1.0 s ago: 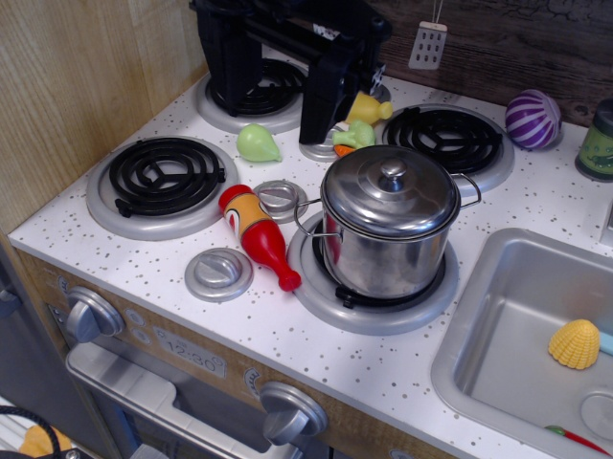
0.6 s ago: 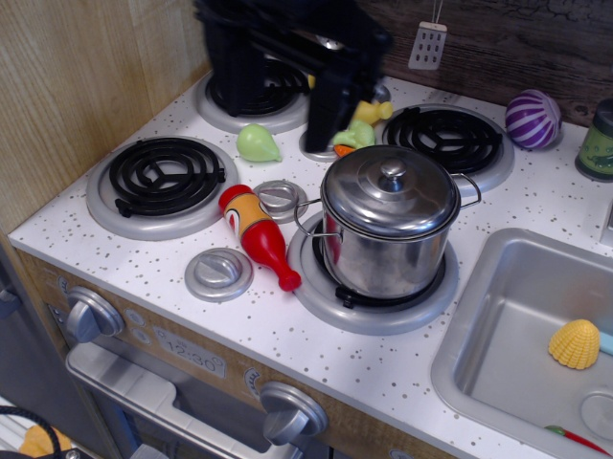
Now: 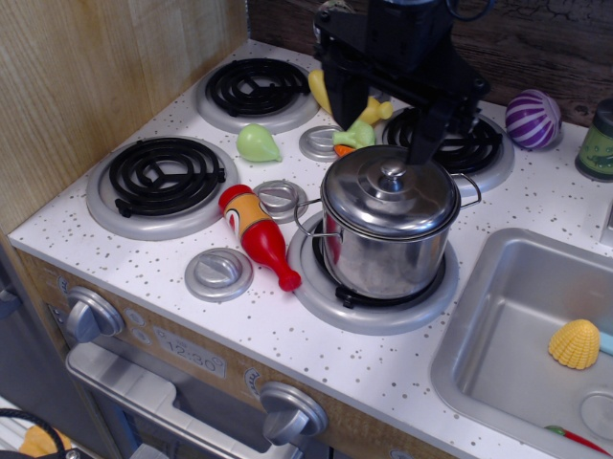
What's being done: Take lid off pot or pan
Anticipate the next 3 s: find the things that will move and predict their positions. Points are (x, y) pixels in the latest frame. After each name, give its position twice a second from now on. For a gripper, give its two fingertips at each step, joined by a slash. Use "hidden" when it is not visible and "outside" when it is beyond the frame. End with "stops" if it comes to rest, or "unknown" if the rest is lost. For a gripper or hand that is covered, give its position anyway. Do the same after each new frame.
steel pot lid: (389, 190) (389, 190) (389, 190) (371, 154) (353, 118) (331, 119) (306, 145)
black robot gripper: (345, 129)/(417, 164) (364, 154)/(431, 183) (359, 166)/(418, 194) (353, 131)/(396, 151) (346, 96)/(374, 109) (328, 99)/(347, 110) (301, 128)/(317, 139)

